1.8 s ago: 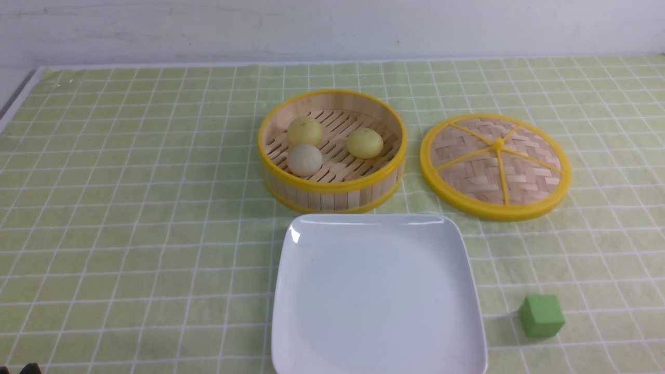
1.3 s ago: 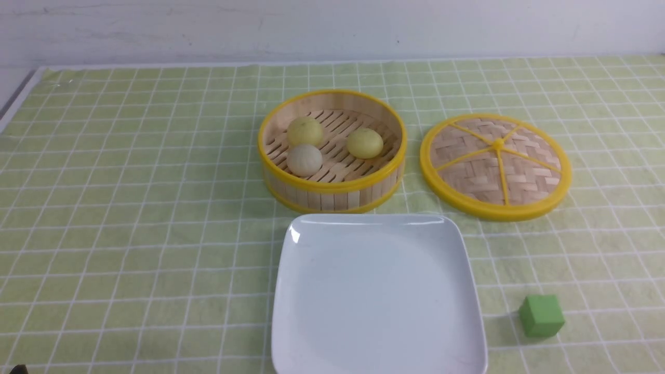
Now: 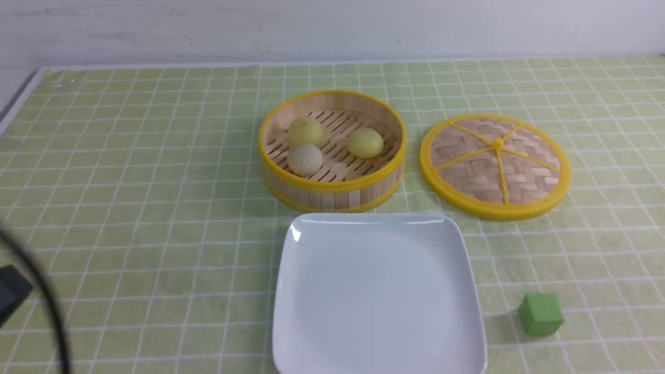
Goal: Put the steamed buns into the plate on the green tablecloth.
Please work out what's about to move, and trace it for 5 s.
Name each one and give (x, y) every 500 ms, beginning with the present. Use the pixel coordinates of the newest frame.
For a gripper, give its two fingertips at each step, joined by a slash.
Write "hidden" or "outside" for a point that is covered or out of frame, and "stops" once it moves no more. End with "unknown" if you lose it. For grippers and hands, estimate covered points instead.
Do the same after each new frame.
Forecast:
white steamed bun: (304, 159) (304, 159) (304, 159) (307, 158) (322, 167) (338, 248) (331, 282) (330, 283) (330, 283) (330, 283) hidden
yellow steamed bun: (304, 133) (304, 133) (304, 133) (304, 133) (304, 133) hidden (304, 133) (304, 133) (295, 109) (284, 80) (325, 333)
robot's left gripper: (9, 281)/(9, 281) (209, 221)/(210, 221) (288, 137)/(303, 139) (286, 137)/(317, 142) (332, 126)/(334, 126) (333, 247)/(341, 248) (304, 167)/(341, 173) (284, 99)/(293, 97) (295, 136)/(319, 132) (284, 82)/(286, 82) (325, 323)/(329, 323)
robot's right gripper: outside outside outside outside outside outside outside outside (664, 309)/outside (664, 313)/outside (658, 323)/outside

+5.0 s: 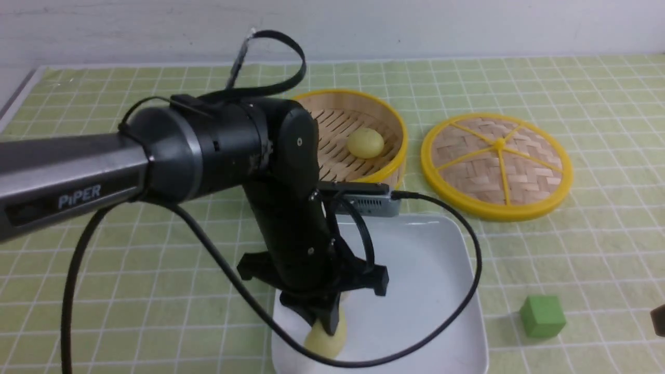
yellow steamed bun: (365, 142) (365, 142) hidden (367, 138) (381, 117) (394, 96) (407, 186) (419, 297) stops
robot's left gripper: (325, 323)/(329, 323) (312, 333)/(349, 337) (256, 249)/(275, 253) (195, 212)/(196, 212) (198, 204)/(199, 204) (197, 204)/(200, 204) (198, 200)/(201, 200) (197, 198)/(200, 198) (191, 201)/(195, 201) (189, 200)/(194, 200) (182, 200)/(189, 201)
robot's right gripper: (658, 323)/outside (656, 325)/outside (605, 343)/(605, 343) (421, 183)/(436, 180) (355, 146)/(375, 140) (399, 110)/(401, 109) (440, 256)/(444, 256) (423, 285)/(460, 270) (651, 277)/(663, 271) (664, 289)/(664, 289) (664, 289)/(664, 289)

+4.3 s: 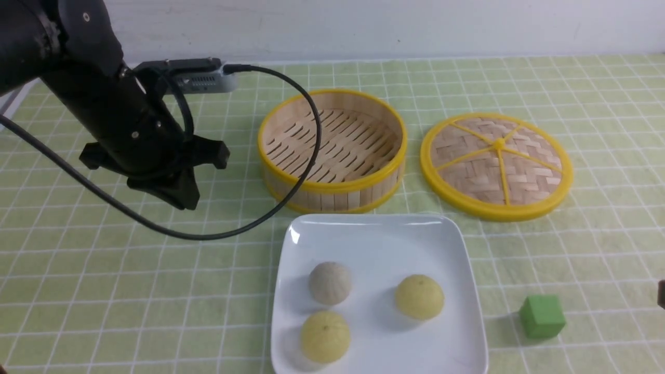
robot's left gripper: (188, 201)/(194, 202) (188, 199)/(194, 199) (175, 207)/(183, 208) (113, 188)/(114, 188) outside outside (15, 345)/(17, 345) outside stops
robot's right gripper: outside (664, 289)/(664, 289) outside outside outside outside stops

